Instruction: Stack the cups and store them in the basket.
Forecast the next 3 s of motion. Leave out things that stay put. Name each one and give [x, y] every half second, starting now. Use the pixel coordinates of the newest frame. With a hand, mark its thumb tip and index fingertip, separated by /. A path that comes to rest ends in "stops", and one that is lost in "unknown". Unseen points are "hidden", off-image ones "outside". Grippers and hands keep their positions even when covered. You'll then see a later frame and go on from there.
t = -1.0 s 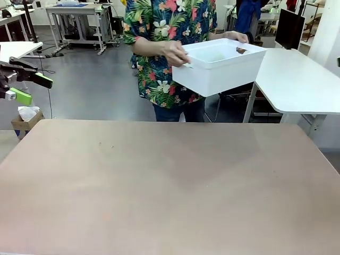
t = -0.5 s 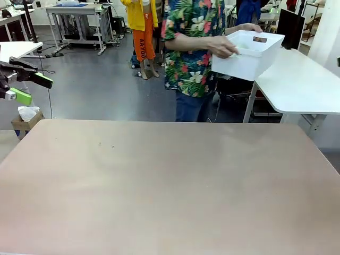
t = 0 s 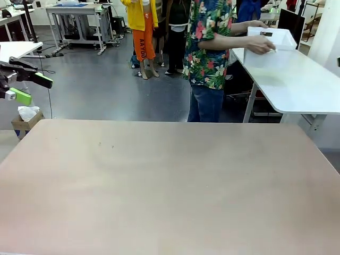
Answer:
white plastic basket: [270, 47] [283, 53] [292, 64] stops
human hand on the left: [273, 44]/[275, 49] [294, 49]/[296, 54] [304, 59]/[307, 65] [300, 65]/[300, 70] [232, 95]/[230, 100] [222, 101]/[218, 106] [226, 100]/[221, 106]
human hand on the right: [260, 26]/[268, 28] [268, 32]/[275, 33] [275, 43]/[281, 45] [262, 45]/[266, 45] outside outside outside

